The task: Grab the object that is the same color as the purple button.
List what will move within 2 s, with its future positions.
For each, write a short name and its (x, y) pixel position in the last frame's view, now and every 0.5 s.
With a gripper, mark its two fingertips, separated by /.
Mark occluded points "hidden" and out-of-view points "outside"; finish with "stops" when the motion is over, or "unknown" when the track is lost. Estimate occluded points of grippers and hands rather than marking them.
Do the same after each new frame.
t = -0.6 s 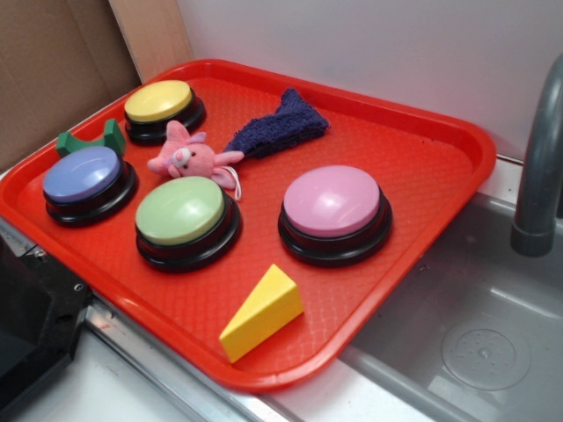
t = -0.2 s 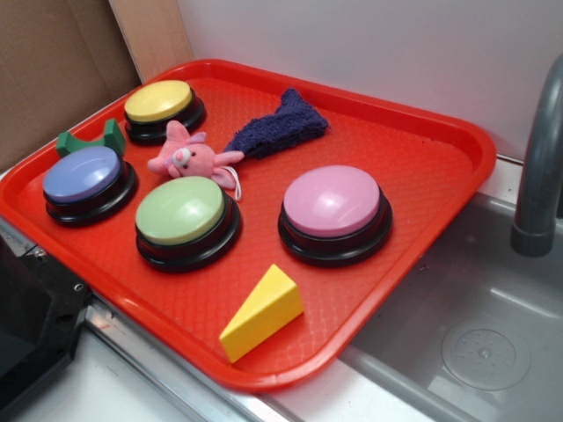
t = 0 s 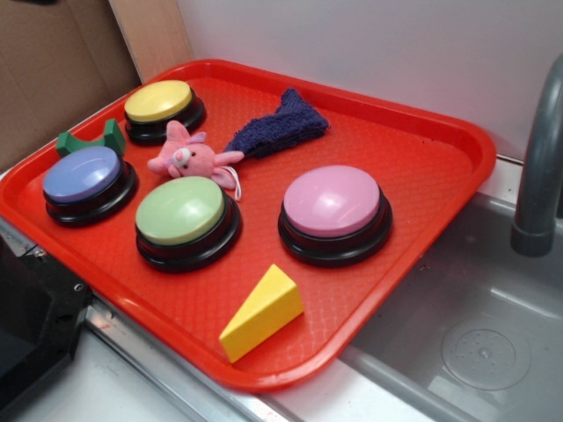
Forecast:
robot's right gripper: outside/(54, 0) (138, 42)/(206, 50) (230, 90)/(287, 99) (250, 136)/(299, 149) (259, 138)/(296, 147)

